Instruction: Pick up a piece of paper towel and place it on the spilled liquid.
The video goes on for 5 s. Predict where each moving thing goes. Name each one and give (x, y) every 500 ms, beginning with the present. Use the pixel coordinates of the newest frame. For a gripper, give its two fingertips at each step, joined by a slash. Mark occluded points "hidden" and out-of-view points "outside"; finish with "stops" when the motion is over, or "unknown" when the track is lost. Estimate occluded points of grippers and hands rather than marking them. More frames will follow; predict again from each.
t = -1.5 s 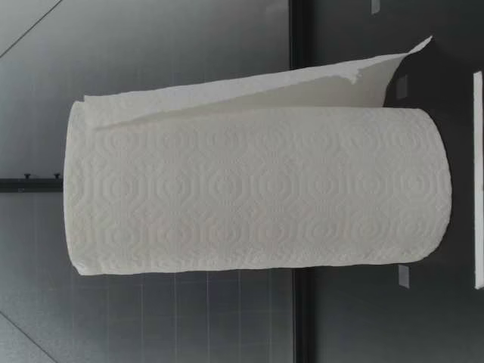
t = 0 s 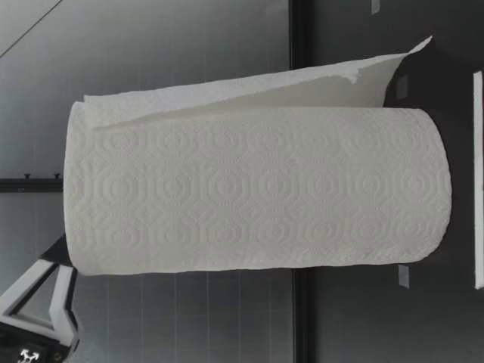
white paper towel sheet: (250, 97) (250, 97) (250, 96) (248, 94) (245, 91) (247, 86) (274, 72) (300, 58) (323, 44) (324, 26) (295, 3)
right gripper: outside (234, 63)/(252, 61) (240, 81)/(259, 80) (237, 97)/(254, 96) (225, 103)/(238, 101) (220, 101)/(230, 99) (244, 68)/(253, 67) (267, 35)/(275, 34) (286, 9)/(293, 8) outside outside

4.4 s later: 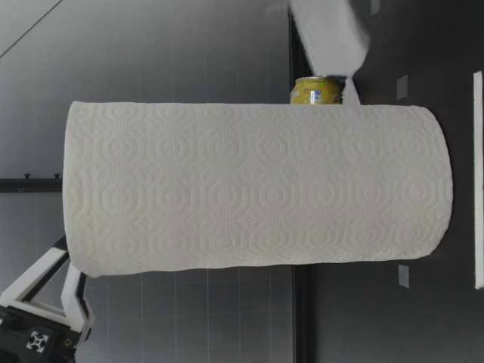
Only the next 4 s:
white paper towel sheet: (330, 30) (301, 8) (319, 13) (325, 22) (327, 33) (327, 39) (336, 42) (345, 42) (348, 42)
left gripper: (77, 225)/(80, 231) (77, 225)/(80, 231) (75, 228)/(79, 233) (62, 223)/(68, 226) (19, 240)/(30, 241) (7, 260)/(11, 263) (0, 273)/(0, 276) (0, 279)/(0, 282) (0, 282)/(0, 286)
right gripper: outside outside outside (280, 3)/(287, 0) (299, 14)/(306, 10) (303, 25)/(310, 22) (296, 39)/(313, 33) (263, 28)/(280, 20) (242, 17)/(256, 9)

